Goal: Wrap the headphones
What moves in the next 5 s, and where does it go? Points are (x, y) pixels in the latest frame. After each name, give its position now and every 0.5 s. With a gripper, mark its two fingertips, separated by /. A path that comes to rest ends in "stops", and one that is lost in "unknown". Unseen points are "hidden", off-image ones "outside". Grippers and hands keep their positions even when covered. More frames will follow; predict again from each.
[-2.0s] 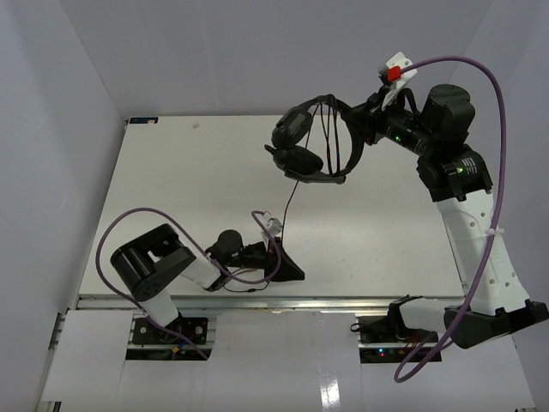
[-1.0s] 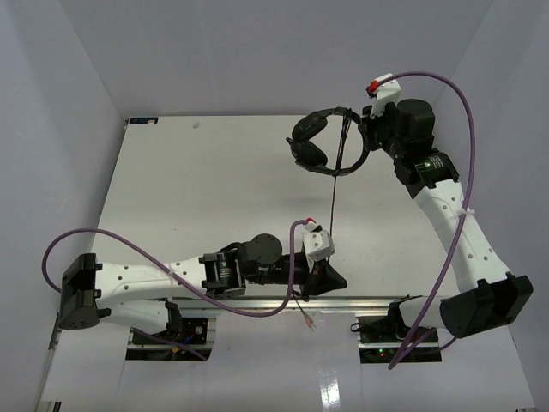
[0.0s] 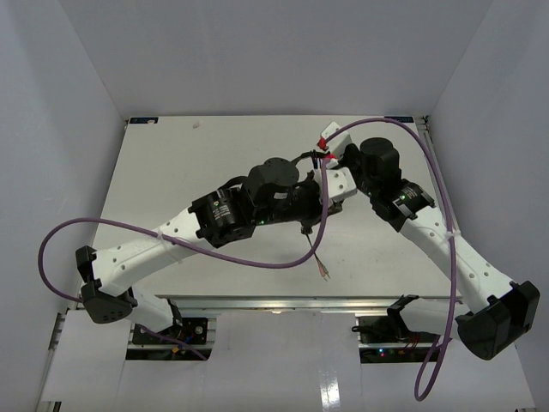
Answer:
black headphones with cable: (313, 183) (310, 188) (305, 196) (299, 207) (297, 208) (298, 208) (298, 222) (297, 228) (294, 211) (296, 190) (300, 173)
robot's left gripper: (341, 207)/(341, 207) (346, 206)/(346, 206) (343, 209)/(343, 209) (303, 175)/(303, 175) (289, 162)/(289, 162) (298, 156)/(298, 156) (298, 161)/(298, 162) (267, 170)/(270, 173) (274, 196)/(276, 201) (300, 205)/(302, 215) (297, 219)/(303, 231)
robot's right gripper: (329, 160)/(330, 158) (325, 165)/(326, 164) (323, 167)/(324, 166) (319, 176)/(320, 174) (316, 177)/(317, 176) (315, 176)/(316, 174) (315, 182)/(316, 180) (307, 195)/(308, 193) (304, 170)/(305, 168) (307, 157)/(308, 155) (316, 143)/(317, 142)

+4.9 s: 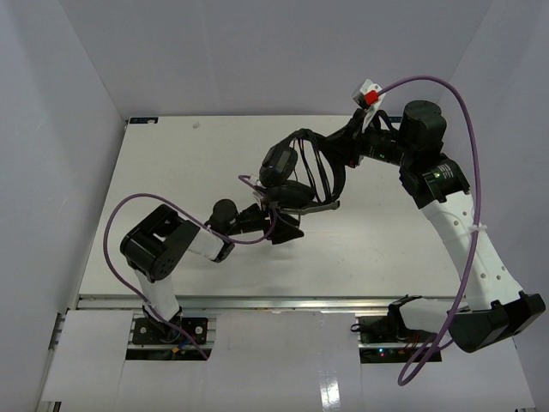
black headphones with cable: (300, 173) (300, 172) (300, 171) (301, 170) (302, 171) (303, 172) (303, 173) (304, 173) (305, 167) (308, 161) (309, 165)
robot's left gripper: (299, 221)/(304, 232) (299, 194)/(307, 212) (289, 180)/(305, 199) (272, 196)/(289, 220) (275, 189)/(294, 202) (265, 200)/(285, 217) (267, 192)/(290, 205) (277, 175)/(288, 180) (289, 215)/(289, 215) (320, 242)/(320, 242) (333, 244)/(333, 244)
robot's right gripper: (317, 143)/(317, 142) (315, 142)/(316, 140) (316, 142)/(316, 141) (317, 141)/(318, 140) (317, 142)/(318, 140) (319, 143)/(320, 142) (319, 143)/(320, 142) (319, 144)/(320, 142) (323, 141)/(324, 140) (336, 139)/(338, 139) (342, 147)/(344, 146)

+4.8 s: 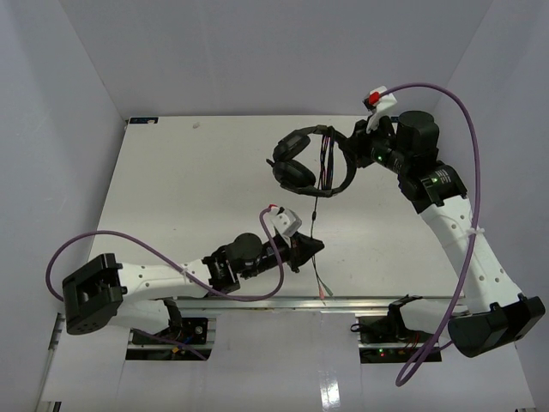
black headphones with cable: (312, 161) (307, 168) (307, 173) (306, 176) (305, 175) (303, 174) (303, 176) (302, 178) (303, 179) stops
robot's left gripper: (324, 245)/(324, 245) (341, 241)/(341, 241) (336, 221)/(336, 221) (329, 217)/(329, 217) (318, 213)/(318, 213) (305, 216)/(305, 216) (297, 224)/(297, 225) (289, 207)/(289, 208) (301, 197)/(304, 199) (310, 198)/(317, 205) (305, 185)/(309, 188)
robot's right gripper: (341, 142)/(343, 141) (337, 147)/(339, 146) (338, 151)/(339, 149) (335, 154)/(336, 152) (333, 151)/(335, 150) (332, 152)/(334, 150) (333, 153)/(334, 151) (331, 154)/(333, 152) stops

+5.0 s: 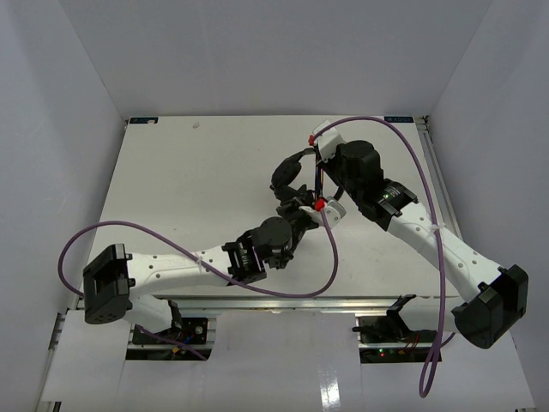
black headphones with cable: (306, 180) (305, 181) (305, 181) (302, 189) (300, 199) (297, 206) (294, 212) (288, 194) (287, 184) (287, 192) (287, 195)
robot's left gripper: (305, 185)/(309, 188) (286, 168)/(294, 175) (282, 152)/(295, 164) (276, 152)/(289, 165) (274, 141)/(288, 155) (242, 136)/(266, 151) (201, 163)/(229, 173) (192, 174)/(221, 181) (190, 186)/(219, 192) (189, 185)/(218, 191) (204, 183)/(232, 195)
robot's right gripper: (332, 158)/(334, 156) (329, 162)/(331, 160) (329, 161)/(331, 159) (323, 166)/(325, 165) (320, 174)/(322, 172) (319, 179)/(321, 177) (313, 188)/(315, 187) (304, 181)/(306, 181) (306, 170)/(308, 169) (299, 177)/(313, 169) (323, 165)/(346, 151)

